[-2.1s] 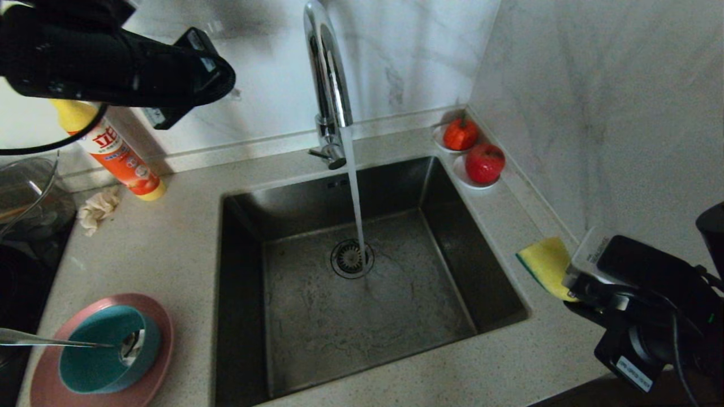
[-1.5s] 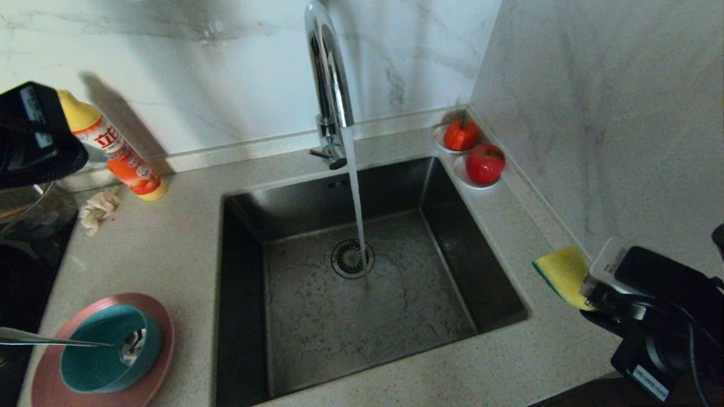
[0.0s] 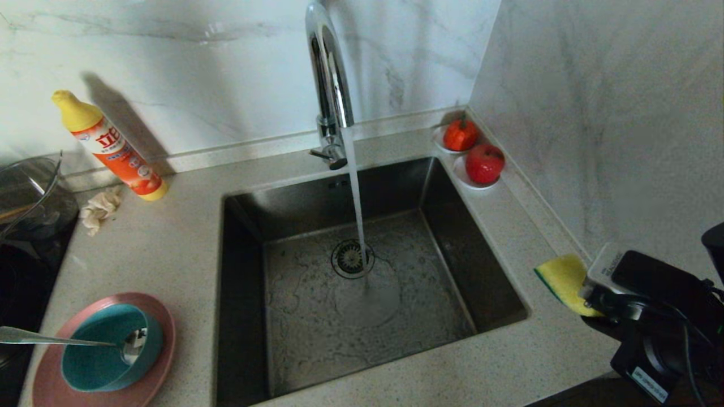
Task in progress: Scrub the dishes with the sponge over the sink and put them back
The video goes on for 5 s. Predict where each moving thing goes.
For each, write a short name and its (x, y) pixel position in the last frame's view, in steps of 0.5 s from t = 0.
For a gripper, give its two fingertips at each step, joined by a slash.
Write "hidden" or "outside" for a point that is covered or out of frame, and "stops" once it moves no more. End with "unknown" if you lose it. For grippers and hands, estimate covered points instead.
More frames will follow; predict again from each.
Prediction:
yellow and green sponge: (569, 285) (559, 279) (543, 277) (544, 277) (537, 274) (529, 270) (524, 267) (526, 268) stops
robot's left gripper: outside outside outside outside outside outside/(24, 296) outside/(36, 312) (17, 366)/(53, 291) (25, 346)/(58, 273) (33, 338)/(66, 268) (34, 320)/(65, 252)
robot's right gripper: (590, 317)/(591, 315) (579, 310)/(580, 308) (563, 306)/(564, 305) (564, 306)/(565, 305) (557, 302)/(558, 300) (544, 296)/(545, 294) (542, 295)/(543, 293) (545, 297)/(546, 296) stops

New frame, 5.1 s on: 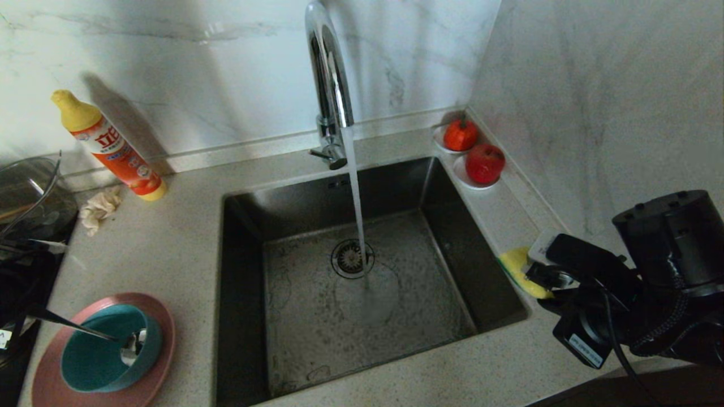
metal spoon: (75, 328) (75, 327) (82, 323) (92, 310) (103, 292) (103, 290) (92, 303) (78, 319) (55, 335) (25, 344) (15, 341)
teal bowl: (111, 349) (111, 349) (111, 349) (163, 322) (249, 276) (262, 271) (248, 272) (230, 274) (207, 280) (187, 290) (180, 293)
pink plate: (103, 357) (103, 357) (103, 357) (143, 338) (209, 305) (218, 301) (208, 305) (195, 311) (175, 321) (155, 330) (148, 333)
robot's left gripper: (35, 320)/(65, 253) (42, 326)/(73, 259) (50, 313)/(72, 266) (61, 289)/(67, 278) (62, 282)/(62, 281) (60, 281)/(60, 280) (50, 292)/(50, 291) (28, 307)/(29, 306) outside outside outside

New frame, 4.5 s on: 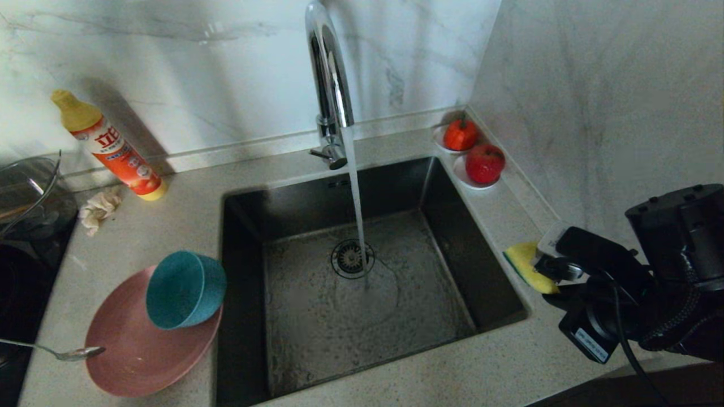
metal spoon: (23, 345) (14, 341) (6, 337) (10, 335) (12, 348) (19, 347) (24, 336) (29, 330) (27, 328) (17, 321) (19, 309)
teal bowl: (185, 291) (179, 293) (173, 296) (173, 296) (173, 296) (173, 296) (173, 296) (172, 296) (160, 300) (154, 303) (153, 304)
pink plate: (154, 330) (148, 333) (141, 336) (141, 336) (141, 336) (141, 336) (141, 336) (141, 336) (128, 338) (121, 338) (119, 338)

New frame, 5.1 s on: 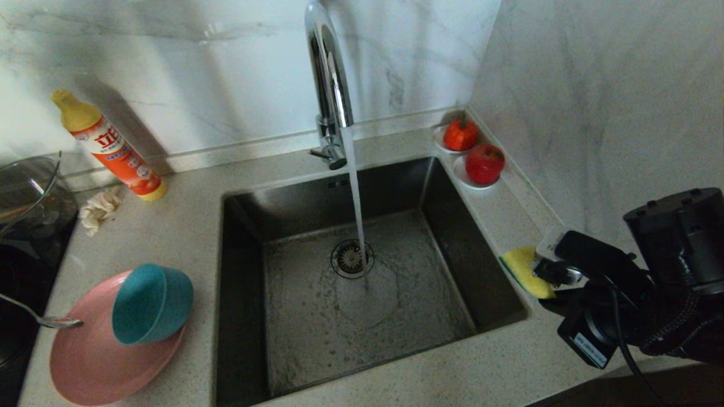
metal spoon: (22, 305) (29, 313) (30, 318) (21, 314) (15, 301) (21, 264) (34, 199) (87, 145) (198, 127) (271, 140) (311, 153)
teal bowl: (153, 304) (153, 304) (152, 304) (143, 307) (137, 309) stops
pink plate: (119, 338) (119, 338) (118, 338) (110, 337) (103, 337) stops
yellow and green sponge: (527, 272) (526, 273) (525, 276) (524, 278) (524, 279) (524, 279) (524, 280) (525, 278) (530, 272) (536, 270) (542, 270)
robot's left gripper: outside outside outside outside outside outside outside (27, 65)/(28, 65) (169, 69)/(170, 68) (249, 100)/(250, 100) (280, 113)/(281, 112)

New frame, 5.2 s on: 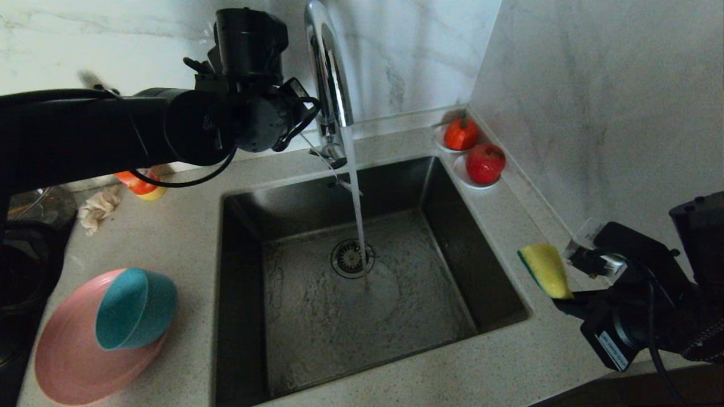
metal spoon: (322, 156) (325, 161) (331, 169) (326, 168) (320, 174) (320, 177) (325, 160) (329, 147) (332, 149) (326, 150) (332, 154)
robot's left gripper: (289, 117)/(289, 116) (293, 123)/(294, 123) (302, 132)/(303, 132) (300, 132)/(300, 131) (293, 149)/(293, 148) (295, 157)/(295, 157) (289, 116)/(290, 115) (294, 103)/(295, 102) (297, 106)/(298, 105) (291, 99)/(292, 98) (306, 104)/(306, 103)

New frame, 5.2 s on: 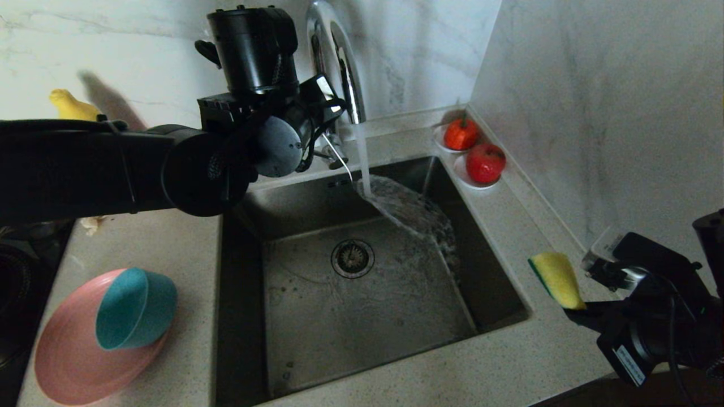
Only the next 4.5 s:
metal spoon: (338, 156) (332, 155) (304, 155) (255, 164) (184, 161) (107, 155) (37, 184) hidden hidden hidden
yellow and green sponge: (557, 279) (558, 279) (557, 279) (558, 286) (558, 291) (558, 295) (558, 299) (557, 301) stops
robot's left gripper: (310, 104)/(311, 104) (301, 100)/(302, 100) (276, 101)/(277, 101) (232, 104)/(234, 104) (135, 103)/(136, 103) (54, 79)/(55, 79) outside outside outside outside
robot's right gripper: (573, 312)/(574, 311) (574, 311)/(575, 310) (573, 312)/(574, 310) (574, 318)/(575, 316) (576, 322)/(577, 321) (575, 326)/(576, 325) (575, 332)/(576, 330) stops

